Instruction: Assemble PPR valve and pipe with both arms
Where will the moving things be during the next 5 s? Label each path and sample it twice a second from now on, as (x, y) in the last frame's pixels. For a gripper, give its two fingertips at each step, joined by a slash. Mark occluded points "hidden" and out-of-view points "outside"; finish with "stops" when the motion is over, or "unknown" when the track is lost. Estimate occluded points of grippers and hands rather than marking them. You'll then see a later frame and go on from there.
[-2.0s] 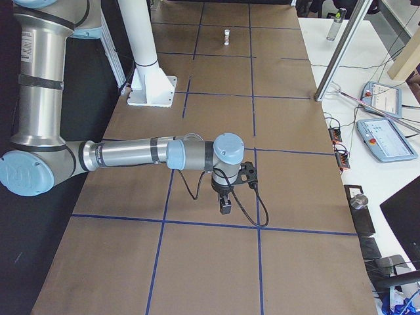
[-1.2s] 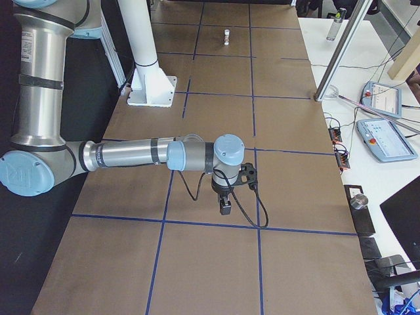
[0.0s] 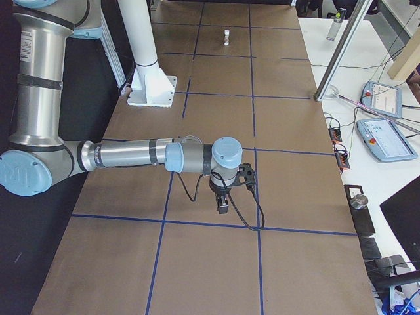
white PPR valve: (226, 37) (226, 37) (226, 37) (226, 37) (226, 37) (226, 37) (227, 38) (228, 43) (229, 47) (228, 54) (227, 64)
robot's left gripper: outside/(226, 2) (231, 5)/(227, 10) (231, 18)/(229, 23) (229, 26)/(227, 31) (228, 29)/(226, 35) (227, 30)/(225, 36) (226, 33)/(226, 36) (226, 35)/(225, 37) (230, 38)/(230, 39) (226, 52)/(226, 53) (224, 65)/(224, 68)

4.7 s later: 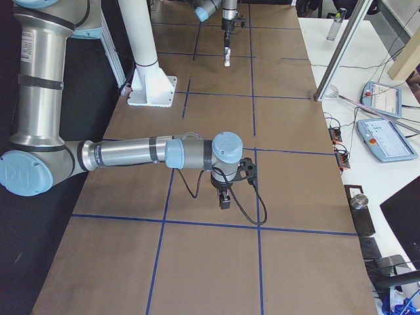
white PPR valve: (227, 58) (227, 70) (226, 81) (226, 86) stops
robot's left gripper: (225, 58)/(225, 60) (225, 72)/(225, 75) (225, 79)/(225, 82) (225, 81)/(225, 85) (225, 82)/(225, 85) (224, 83)/(224, 86) (224, 83)/(224, 86) (225, 82)/(225, 89) (227, 79)/(226, 86) (229, 68)/(229, 75) (230, 62)/(230, 67)
robot's right gripper: (217, 183)/(222, 204) (217, 183)/(222, 205) (217, 183)/(222, 205) (217, 183)/(222, 205) (217, 183)/(222, 205) (217, 183)/(222, 205) (217, 181)/(221, 203) (217, 181)/(221, 203) (216, 180)/(221, 201) (215, 174)/(219, 195) (221, 165)/(221, 185)

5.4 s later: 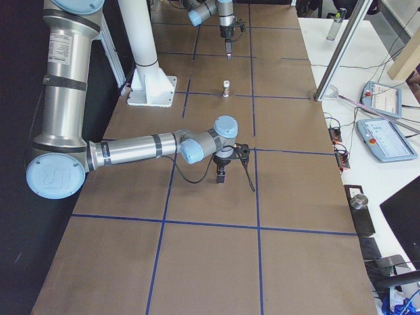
small metal pipe fitting: (220, 182) (220, 182) (220, 182) (221, 177) (222, 169) (225, 153) (230, 117) (231, 94) (231, 77) (229, 77) (227, 78)
robot's right gripper: (220, 164)/(220, 181) (217, 171)/(218, 187) (218, 173)/(220, 186) (220, 173)/(221, 184) (219, 174)/(220, 180) (224, 149)/(224, 155) (230, 105)/(229, 110) (231, 79)/(228, 83) (231, 75)/(228, 78) (228, 77)/(225, 81) (227, 76)/(225, 80)

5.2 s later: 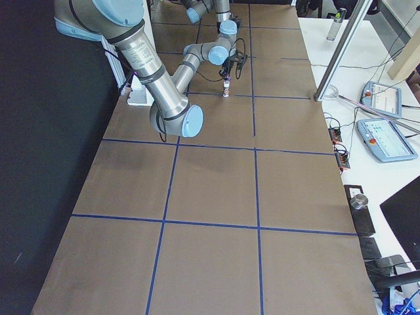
robot's left gripper: (226, 52)/(226, 57) (226, 52)/(227, 57) (226, 52)/(226, 56) (226, 51)/(226, 55) (226, 50)/(226, 54) (230, 44)/(230, 49) (236, 27)/(234, 32) (240, 12)/(236, 18) outside/(236, 4) outside outside
robot's right gripper: (227, 77)/(225, 80) (228, 78)/(225, 81) (228, 78)/(225, 82) (229, 74)/(223, 83) (231, 72)/(224, 82) (232, 77)/(225, 90) (231, 102)/(227, 118) (227, 138)/(226, 157) (218, 176)/(221, 198) (206, 195)/(209, 218) (212, 192)/(214, 215)

